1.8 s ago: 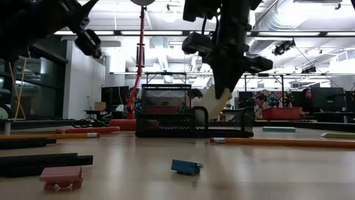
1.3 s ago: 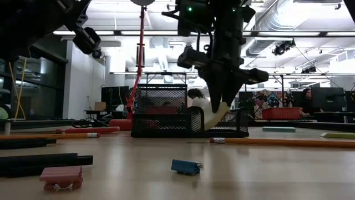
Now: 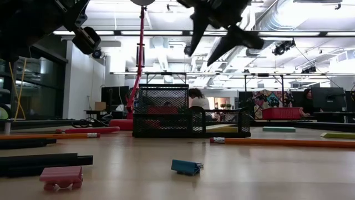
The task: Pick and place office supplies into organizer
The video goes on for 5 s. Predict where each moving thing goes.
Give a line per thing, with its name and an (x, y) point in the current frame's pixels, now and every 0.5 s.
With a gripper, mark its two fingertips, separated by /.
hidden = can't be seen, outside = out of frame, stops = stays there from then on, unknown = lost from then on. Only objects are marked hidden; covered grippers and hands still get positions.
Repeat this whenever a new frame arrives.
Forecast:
teal sticky note pad: (279, 129) (279, 129) (279, 129) (279, 129) (279, 129) (279, 129) (279, 129) (279, 129) (279, 129) (277, 129) (271, 128)
robot's left gripper: outside outside outside outside (112, 5)/outside (114, 8)/(110, 1) (114, 10)/(111, 3) (115, 12)/(112, 5) stops
robot's right gripper: (193, 58)/(208, 66) outside/(167, 8) (198, 2)/(198, 18) (252, 45)/(255, 57) (269, 85)/(275, 95) (287, 110)/(298, 118) (293, 117)/(305, 123) (289, 124)/(301, 131) (287, 126)/(298, 132) (289, 130)/(300, 135) (289, 135)/(289, 136)

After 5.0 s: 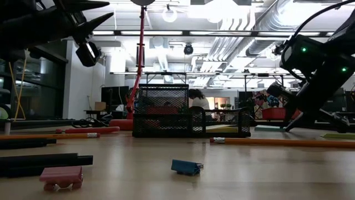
teal sticky note pad: (271, 128) (267, 127) (257, 118) (244, 104) (253, 111) (279, 121) (322, 133) stops
yellow-green sticky note pad: (340, 136) (340, 136) (340, 136) (340, 136) (340, 136) (345, 136) (354, 137) stops
robot's left gripper: (114, 14)/(111, 7) (116, 21)/(113, 13) (115, 20)/(112, 12) (115, 20)/(112, 12) (115, 20)/(112, 12) (113, 16)/(110, 8) (112, 17)/(109, 9) (113, 22)/(109, 14) (112, 24)/(109, 16) (111, 24)/(108, 16) (112, 28)/(110, 20)
robot's right gripper: (289, 135)/(289, 136) (285, 132)/(285, 132) (264, 111)/(264, 111) (243, 85)/(243, 85) (235, 56)/(235, 56) (235, 48)/(235, 48) (275, 66)/(277, 67) (308, 92)/(329, 91) (307, 128)/(323, 119) (308, 134)/(320, 121) (302, 131)/(311, 118)

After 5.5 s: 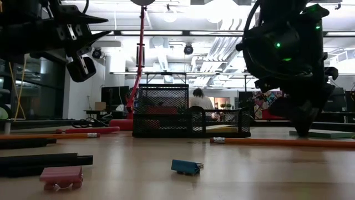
teal sticky note pad: (322, 133) (326, 133) (332, 133) (338, 133) (336, 133) (326, 133) stops
robot's left gripper: (113, 33)/(111, 25) (114, 34)/(111, 26) (114, 34)/(111, 25) (113, 33)/(111, 25) (113, 36)/(111, 28) (113, 39)/(111, 31) (112, 40)/(111, 32) (111, 41)/(109, 33) (111, 40)/(109, 31) (143, 8)/outside outside
robot's right gripper: (311, 138)/(320, 123) (320, 141)/(325, 125) (329, 141)/(332, 126) (333, 141)/(333, 138) (326, 136)/(326, 136) (310, 123)/(310, 123) (304, 115)/(304, 115) (308, 112)/(308, 112) (338, 90)/(342, 92) (323, 81)/(349, 90) (315, 101)/(340, 106)

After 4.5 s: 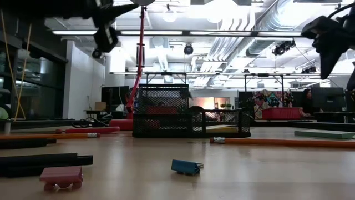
teal sticky note pad: (326, 134) (326, 134) (326, 134) (326, 134) (326, 134) (326, 133) (330, 131) (335, 129) (327, 125) (293, 91) hidden
robot's left gripper: (143, 8)/outside outside outside outside outside outside outside outside outside outside outside
robot's right gripper: (323, 81)/(349, 90) (315, 101)/(340, 106) (311, 125)/(345, 127) (296, 123)/(334, 126) (306, 124)/(346, 125) (320, 141)/(352, 136) (329, 145)/(352, 140) (342, 144)/(351, 141) (335, 136)/(336, 136) (290, 94)/(291, 94) outside

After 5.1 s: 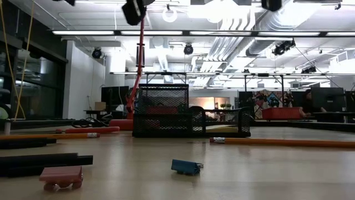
teal sticky note pad: hidden hidden hidden hidden hidden hidden hidden (157, 2) (160, 4) (163, 6) (163, 7)
robot's left gripper: outside outside outside outside outside outside outside (155, 17)/(155, 16) (155, 24)/(154, 23) (156, 25)/(156, 24) (154, 28)/(154, 27)
robot's right gripper: outside outside outside outside outside outside outside outside/(209, 9) outside/(194, 16) outside/(191, 16) outside/(191, 18)

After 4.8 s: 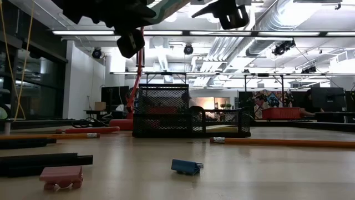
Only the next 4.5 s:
teal sticky note pad: (164, 7) (163, 8) (160, 7) (157, 4) (144, 12) (145, 12) (151, 9) (157, 7) (181, 19) (205, 32)
robot's left gripper: (158, 24)/(157, 23) (154, 27)/(153, 26) (151, 24)/(151, 23) (146, 13)/(146, 12) (132, 36)/(131, 35) (132, 34)/(131, 33) (137, 33)/(136, 32) (147, 25)/(147, 24) (150, 30)/(149, 26) (137, 39)/(127, 12)
robot's right gripper: outside/(192, 17) outside/(189, 22) (181, 9)/(182, 11) (179, 9)/(179, 9) outside/(201, 25) outside/(179, 32) outside/(176, 32) outside/(175, 30) (172, 16)/(172, 17) (212, 31)/(212, 31)

